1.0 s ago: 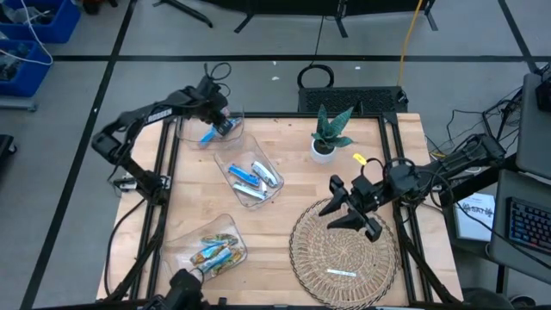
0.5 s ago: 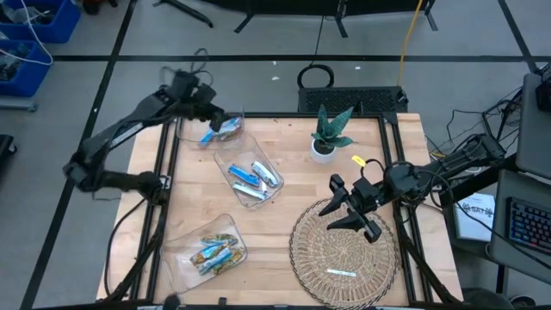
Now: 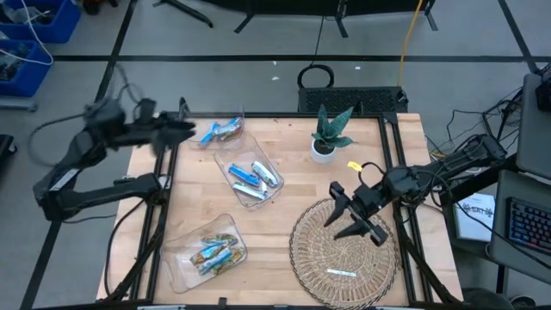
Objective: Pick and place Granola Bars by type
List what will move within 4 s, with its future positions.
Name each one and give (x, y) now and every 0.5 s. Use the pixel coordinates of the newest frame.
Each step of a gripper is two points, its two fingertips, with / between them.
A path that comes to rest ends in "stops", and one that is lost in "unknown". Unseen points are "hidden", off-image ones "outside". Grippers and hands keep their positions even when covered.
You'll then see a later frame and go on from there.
robot's left gripper: (199, 123)/(199, 130) (204, 153)/(197, 169) (206, 177)/(196, 193) (200, 188)/(188, 203) (202, 192)/(191, 207) (204, 193)/(193, 209) (199, 196)/(187, 210) (194, 194)/(182, 209) (191, 193)/(178, 208)
robot's right gripper: (331, 235)/(323, 224) (331, 233)/(323, 223) (329, 225)/(322, 214) (338, 219)/(332, 210) (346, 218)/(340, 210) (343, 208)/(339, 200) (347, 205)/(344, 196) (355, 199)/(351, 190) (356, 197)/(353, 187)

